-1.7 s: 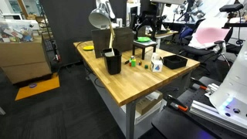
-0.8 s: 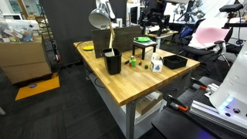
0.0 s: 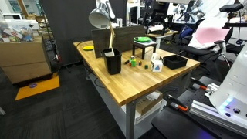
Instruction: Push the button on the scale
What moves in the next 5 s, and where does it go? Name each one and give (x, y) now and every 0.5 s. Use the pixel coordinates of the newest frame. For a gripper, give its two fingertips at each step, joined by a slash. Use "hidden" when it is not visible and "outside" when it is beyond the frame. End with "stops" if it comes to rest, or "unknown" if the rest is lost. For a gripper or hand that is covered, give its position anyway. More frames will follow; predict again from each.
gripper: (161, 35)/(146, 34) (167, 31)/(153, 29) (166, 31)/(152, 29) (168, 28)/(155, 27) (165, 26)/(154, 24) (162, 27)/(152, 25) (165, 26)/(155, 24) (163, 27)/(155, 25) (161, 29)/(153, 27) (162, 30)/(154, 27) (161, 33)/(155, 31)

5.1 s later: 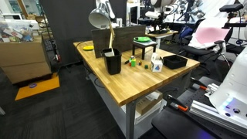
gripper: (160, 33)/(155, 32) (156, 35)/(156, 35) (156, 36)/(156, 36) (155, 38)/(155, 38) (154, 40)/(154, 40) (154, 40)/(154, 40) (154, 40)/(154, 40) (155, 40)/(155, 40) (154, 41)/(154, 41) stops

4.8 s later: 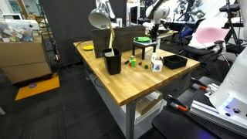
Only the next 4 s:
gripper: (153, 42)/(153, 42) (153, 42)/(153, 42) (153, 42)/(153, 42) (153, 42)/(153, 42) (154, 42)/(154, 42) (156, 38)/(156, 38) (156, 35)/(156, 35) stops

